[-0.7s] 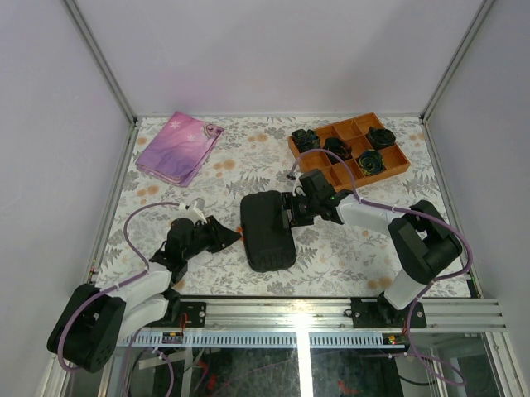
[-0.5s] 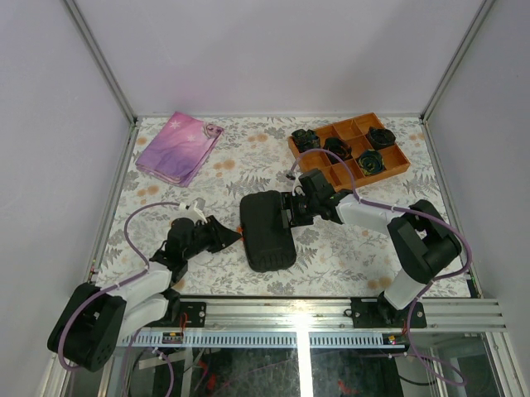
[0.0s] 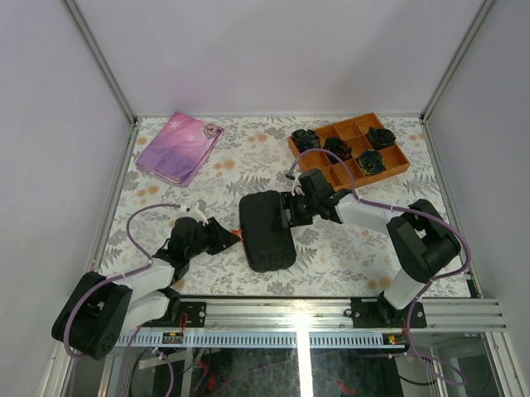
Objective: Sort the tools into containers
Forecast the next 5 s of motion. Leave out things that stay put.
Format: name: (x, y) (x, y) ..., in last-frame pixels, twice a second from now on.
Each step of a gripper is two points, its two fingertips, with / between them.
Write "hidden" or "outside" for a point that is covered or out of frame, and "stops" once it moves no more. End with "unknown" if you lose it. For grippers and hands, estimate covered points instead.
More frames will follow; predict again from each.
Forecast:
robot's left gripper: (236, 238)/(239, 236) (234, 236)/(235, 235) (234, 234)/(237, 233) (238, 232)/(242, 230) (241, 228)/(247, 226) (240, 227)/(246, 225) (238, 231)/(245, 228) (235, 233)/(247, 228) (237, 232)/(249, 227) (240, 233)/(250, 227) (242, 232)/(252, 225)

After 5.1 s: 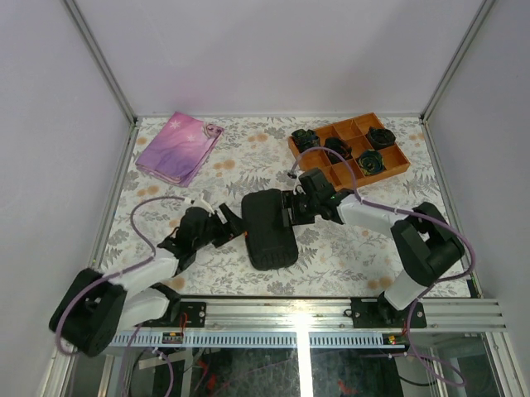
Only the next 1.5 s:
robot's left gripper: (235, 232)/(250, 223) (197, 196)/(222, 187) (174, 204)/(200, 195) (170, 211)/(196, 201)
robot's right gripper: (275, 225)/(290, 223) (298, 191)/(324, 186) (345, 209)/(374, 208) (362, 214)/(390, 218)

